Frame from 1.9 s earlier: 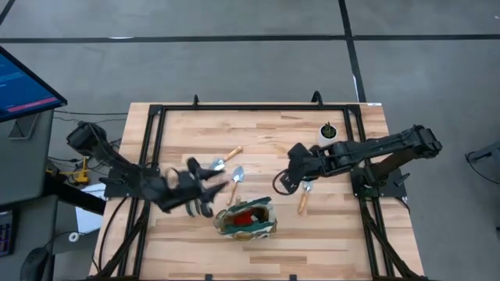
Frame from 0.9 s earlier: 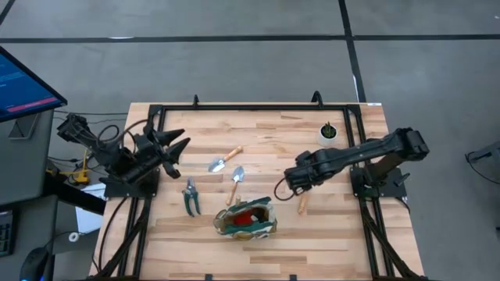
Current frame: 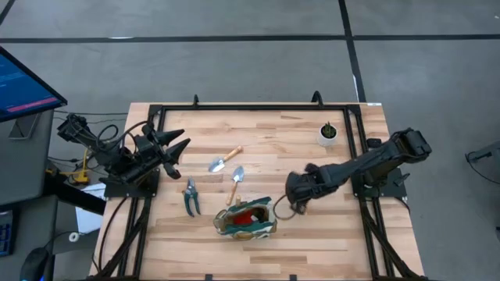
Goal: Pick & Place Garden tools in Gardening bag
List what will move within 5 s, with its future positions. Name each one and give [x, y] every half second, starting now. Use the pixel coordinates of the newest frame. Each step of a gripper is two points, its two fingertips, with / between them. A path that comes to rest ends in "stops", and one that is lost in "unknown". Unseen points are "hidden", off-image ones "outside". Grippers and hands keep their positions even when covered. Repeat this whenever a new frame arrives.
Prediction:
small wooden-handled garden tool: hidden hidden hidden hidden hidden hidden [272, 224] [269, 221] [265, 217] [260, 212] [255, 209]
robot's right gripper: [296, 194]/[299, 186] [311, 203]/[305, 194] [308, 209]/[300, 201] [305, 207]/[303, 203] [297, 201]/[296, 198] [285, 203]/[286, 201] [260, 223]/[262, 221] [248, 211]/[251, 209] [259, 212]/[262, 209] [257, 205]/[260, 203] [251, 201]/[254, 200]

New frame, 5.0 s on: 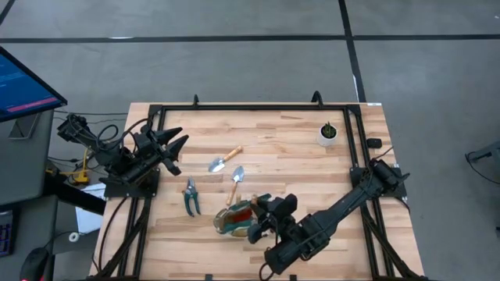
small wooden-handled garden tool: [255, 209] [255, 209] [258, 206] [255, 212] [256, 214] [258, 216] [259, 216] [259, 217] stops
robot's right gripper: [251, 201]/[254, 200] [252, 203]/[255, 201] [255, 199]/[258, 197] [251, 206]/[254, 204] [251, 209]/[256, 205] [252, 219]/[260, 210] [249, 201]/[250, 200] [250, 206]/[250, 206] [255, 210]/[255, 209] [260, 218]/[260, 218] [258, 220]/[258, 220]

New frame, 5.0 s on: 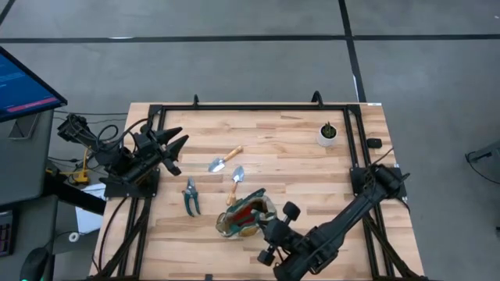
wide wooden-handled trowel: [225, 159] [225, 159] [225, 159] [225, 159] [225, 159] [225, 159] [224, 159] [226, 149] [231, 128] [236, 139] [226, 143]
robot's left gripper: [182, 127]/[187, 134] [185, 131]/[190, 138] [222, 140]/[224, 148] [231, 123]/[237, 132] [235, 136]/[240, 146] [233, 143]/[238, 152] [234, 150]/[236, 153] [238, 138]/[240, 140] [231, 111]/[233, 112] [237, 125]/[239, 127] [226, 129]/[228, 131]
robot's right gripper: [258, 220]/[258, 220] [272, 199]/[275, 192] [292, 179]/[298, 167] [291, 152]/[299, 142] [290, 139]/[298, 130] [290, 141]/[297, 131] [290, 144]/[297, 133] [290, 143]/[297, 134] [289, 142]/[296, 133] [260, 145]/[266, 133] [243, 141]/[241, 128]

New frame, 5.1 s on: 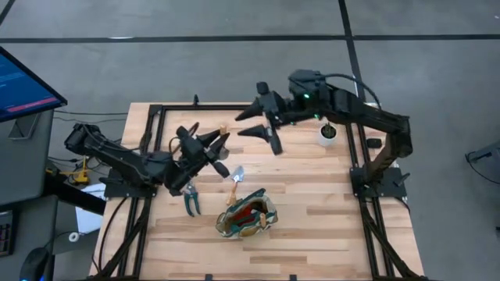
wide wooden-handled trowel: [223, 143] [219, 124] [218, 119] [219, 118] [218, 117] [217, 116] [218, 116] [221, 116] [223, 116] [224, 116] [237, 106]
robot's left gripper: [224, 128]/[226, 129] [218, 112]/[220, 113] [217, 106]/[220, 108] [218, 105]/[221, 106] [217, 104]/[219, 105] [217, 103]/[220, 104] [219, 103]/[221, 104] [223, 105]/[225, 107] [222, 104]/[224, 106] [221, 103]/[227, 108] [217, 108]/[229, 119]
robot's right gripper: [237, 136]/[235, 123] [223, 119]/[224, 109] [221, 107]/[224, 95] [221, 107]/[223, 95] [226, 100]/[228, 88] [218, 105]/[220, 92] [220, 108]/[220, 96] [216, 112]/[216, 100] [216, 107]/[216, 103] [217, 106]/[217, 102] [233, 98]/[233, 94]

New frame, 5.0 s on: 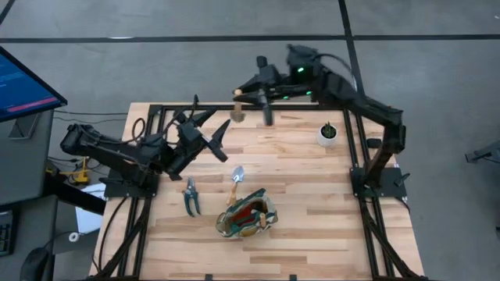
wide wooden-handled trowel: [237, 106] [242, 139] [246, 172] [248, 180] [252, 189] [252, 193] [249, 197] [249, 201] [249, 205] [246, 208] [245, 210]
green and beige gardening bag: [246, 214] [246, 214] [246, 214] [246, 214] [246, 214] [246, 217] [244, 220] [244, 221] [243, 223] [242, 226] [243, 228]
robot's left gripper: [217, 108]/[229, 119] [186, 114]/[193, 125] [173, 110]/[177, 118] stops
robot's right gripper: [233, 98]/[233, 94] [247, 143]/[245, 140] [244, 169]/[242, 166] [246, 178]/[244, 175] [249, 185]/[246, 182] [247, 191]/[245, 188] [245, 193]/[243, 190] [245, 197]/[243, 194] [243, 200]/[241, 197] [242, 209]/[240, 206] [240, 210]/[238, 206]

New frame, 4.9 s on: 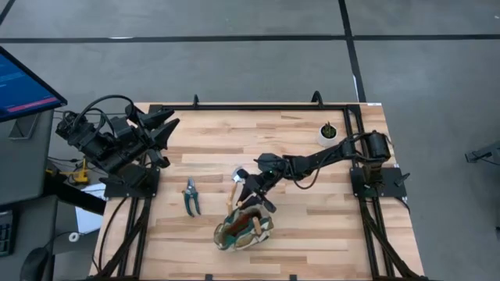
robot's left gripper: [173, 110]/[178, 117] [172, 108]/[177, 115] [166, 110]/[173, 115] [193, 141]/[197, 148] [222, 155]/[222, 157] [220, 168]/[220, 168] [221, 185]/[221, 185] [227, 178]/[232, 183] [229, 181]/[236, 186] [228, 186]/[234, 191] [231, 188]/[232, 189]
robot's right gripper: [240, 209]/[238, 207] [247, 213]/[240, 203] [258, 189]/[253, 176] [280, 174]/[280, 161] [283, 177]/[283, 165] [288, 178]/[291, 166] [295, 197]/[295, 184] stops

